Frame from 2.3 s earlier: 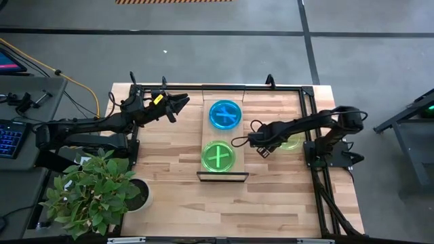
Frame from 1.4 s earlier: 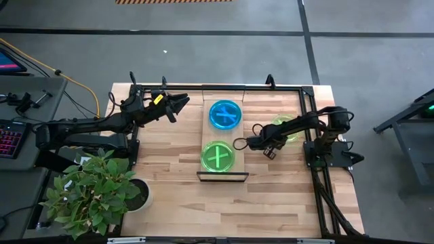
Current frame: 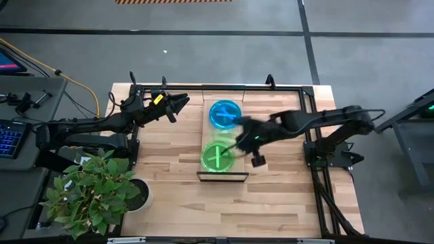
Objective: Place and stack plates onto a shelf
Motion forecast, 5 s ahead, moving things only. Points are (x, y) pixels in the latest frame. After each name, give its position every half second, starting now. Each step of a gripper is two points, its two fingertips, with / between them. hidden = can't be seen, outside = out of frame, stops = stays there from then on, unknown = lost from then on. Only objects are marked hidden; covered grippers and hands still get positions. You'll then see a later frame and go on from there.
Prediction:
light green translucent plate: (229, 142) (219, 155) (217, 157) (216, 157) (215, 157) (215, 157) (216, 157) (216, 157) (218, 157) stops
robot's left gripper: (187, 95)/(189, 98) (187, 95)/(189, 98) (187, 95)/(189, 98) (187, 95)/(189, 98) (187, 95)/(189, 98) (188, 97)/(190, 100) (193, 117)/(194, 121) (194, 156)/(194, 156) (199, 159)/(199, 159) stops
robot's right gripper: (238, 145)/(238, 145) (236, 156)/(236, 156) (233, 158)/(233, 158) (228, 160)/(228, 160) (229, 159)/(223, 154) (244, 149)/(240, 143) (266, 152)/(266, 152) (262, 142)/(262, 142) (261, 142)/(261, 142) (261, 140)/(261, 140) (261, 138)/(261, 138)

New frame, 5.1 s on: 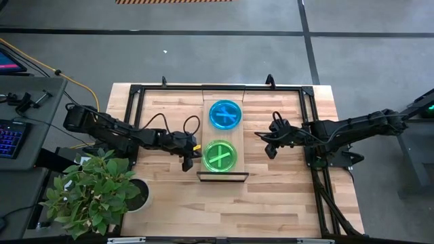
robot's left gripper: (201, 157)/(201, 157) (202, 154)/(202, 154) (202, 151)/(202, 151) (203, 147)/(203, 147) (201, 156)/(201, 156) (207, 157)/(207, 157) (204, 140)/(204, 140) (197, 118)/(197, 118) (179, 127)/(179, 127) (175, 133)/(175, 133) (175, 133)/(175, 133)

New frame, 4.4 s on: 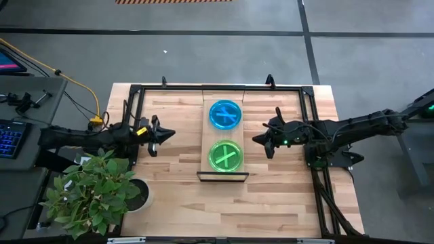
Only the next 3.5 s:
robot's right gripper: (253, 139)/(253, 139) (258, 141)/(258, 141) (271, 143)/(271, 143) (271, 137)/(271, 137) (275, 134)/(275, 134) stops

